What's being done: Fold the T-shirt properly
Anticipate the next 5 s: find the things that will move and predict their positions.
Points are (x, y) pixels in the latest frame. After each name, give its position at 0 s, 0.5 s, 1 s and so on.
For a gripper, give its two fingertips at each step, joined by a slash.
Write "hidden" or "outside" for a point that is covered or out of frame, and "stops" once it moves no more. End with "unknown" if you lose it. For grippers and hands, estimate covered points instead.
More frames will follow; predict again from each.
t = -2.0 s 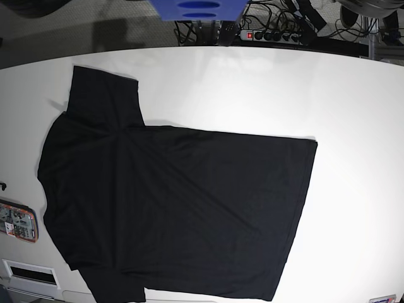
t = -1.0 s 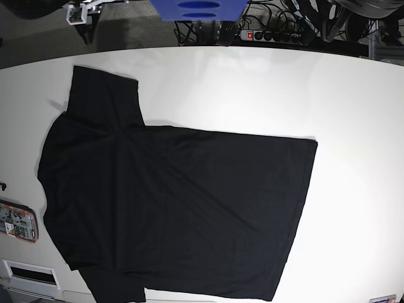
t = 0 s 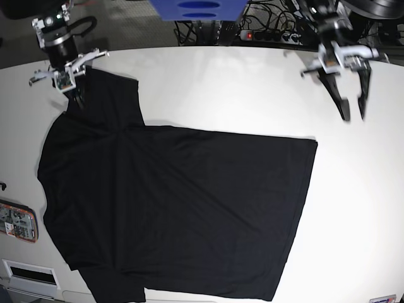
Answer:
robot's left gripper: (360, 118)/(346, 120) (351, 138)/(338, 137) (347, 140)/(334, 138) (347, 138)/(336, 135) (337, 138)/(327, 134) (337, 137)/(327, 133) (336, 134)/(327, 130) (337, 136)/(327, 132) (343, 160)/(329, 153) (312, 147)/(304, 133) (306, 157)/(300, 142)
robot's right gripper: (75, 103)/(74, 103) (74, 97)/(69, 100) (113, 93)/(106, 98) (109, 75)/(95, 90) (106, 78)/(93, 93) (97, 78)/(86, 94) (88, 90)/(77, 106) (82, 97)/(82, 98) stops

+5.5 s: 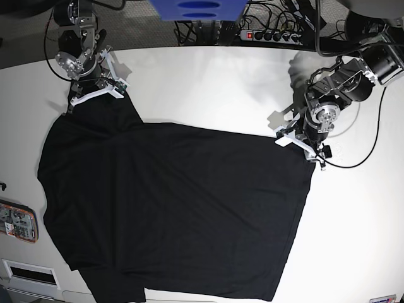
black T-shirt: (163, 201) (164, 201) (165, 201) (170, 198) (172, 198) (170, 216) (169, 223) stops
robot's left gripper: (304, 157)/(302, 145) (303, 155)/(303, 155) (306, 143)/(306, 143) (313, 136)/(313, 136) (312, 150)/(312, 150) (315, 186)/(315, 186) (302, 211)/(302, 210) (303, 226)/(303, 225) (292, 228)/(292, 228) (291, 232)/(291, 231) (299, 239)/(299, 238)
robot's right gripper: (83, 98)/(82, 99) (90, 97)/(90, 98) (97, 97)/(96, 98) (96, 98)/(95, 99) (76, 112)/(76, 112) (73, 163)/(72, 164) (79, 178)/(78, 179) (81, 177)/(80, 178) (88, 190)/(87, 190) (103, 218)/(102, 219) (100, 207)/(99, 208)

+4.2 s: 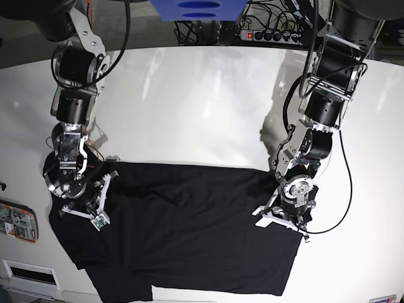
robot's left gripper: (291, 232)/(291, 231) (296, 239)/(295, 239) (302, 230)/(302, 229) (301, 229)/(301, 228) (302, 231)/(301, 231) (314, 257)/(301, 234) (326, 257)/(306, 237) (316, 217)/(280, 219) (313, 208)/(280, 205) (316, 193)/(283, 190) (328, 180)/(296, 180)
robot's right gripper: (91, 199)/(91, 200) (94, 199)/(93, 200) (89, 213)/(77, 219) (89, 222)/(69, 229) (90, 248)/(67, 251) (92, 234)/(69, 237) (89, 217)/(67, 219) (100, 206)/(79, 204) (105, 183)/(86, 180) (104, 171)/(85, 168) (105, 156)/(85, 155)

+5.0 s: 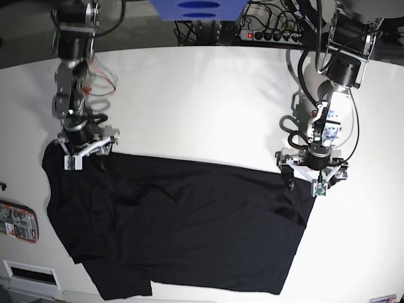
black T-shirt: (169, 220) (169, 220) (169, 220) (169, 220) (168, 219) (168, 216) (169, 208) (173, 186) (178, 159) (176, 145) (175, 143)
robot's left gripper: (328, 180)/(296, 180) (339, 157)/(306, 157) (334, 202)/(298, 204) (314, 207)/(281, 202) (308, 196)/(276, 189) (319, 180)/(288, 175) (315, 175)/(283, 168) (333, 136)/(299, 131) (337, 87)/(302, 80) (338, 81)/(303, 75) (365, 103)/(330, 108)
robot's right gripper: (105, 156)/(85, 155) (105, 139)/(84, 140) (88, 187)/(65, 186) (95, 187)/(75, 183) (111, 171)/(91, 170) (113, 159)/(93, 159) (110, 148)/(89, 148) (105, 132)/(84, 134) (97, 105)/(75, 107) (93, 87)/(71, 90) (94, 107)/(71, 109)

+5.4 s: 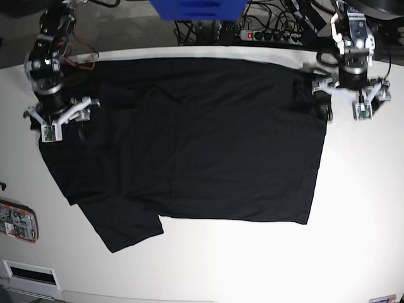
robot's left gripper: (371, 120)/(334, 124) (376, 152)/(337, 157) (365, 179)/(326, 181) (353, 230)/(316, 229) (345, 230)/(324, 236) (316, 222)/(296, 225) (338, 213)/(318, 216) (326, 209)/(305, 211) (303, 216)/(282, 216) (300, 221)/(279, 220) (300, 221)/(279, 220)
robot's right gripper: (79, 129)/(54, 130) (79, 141)/(55, 143) (94, 150)/(69, 153) (100, 159)/(75, 163) (97, 173)/(72, 177) (98, 167)/(73, 171) stops

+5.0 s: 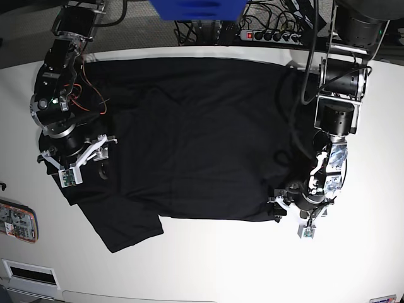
robot's left gripper: (300, 221)/(279, 220) (298, 227)/(276, 225) (321, 225)/(300, 226) (310, 213)/(289, 214) (303, 210)/(302, 210) (303, 210)/(302, 210) (299, 210)/(297, 210) (298, 205)/(297, 205) (298, 203)/(297, 203) (296, 203)/(294, 203) (309, 202)/(307, 201)
robot's right gripper: (98, 168)/(72, 172) (98, 169)/(72, 172) (98, 169)/(72, 172) (98, 168)/(73, 172) (98, 168)/(73, 172) (98, 196)/(76, 197) (107, 223)/(87, 226) (108, 217)/(88, 220) (108, 206)/(88, 207) (110, 202)/(110, 202) (102, 197)/(102, 197)

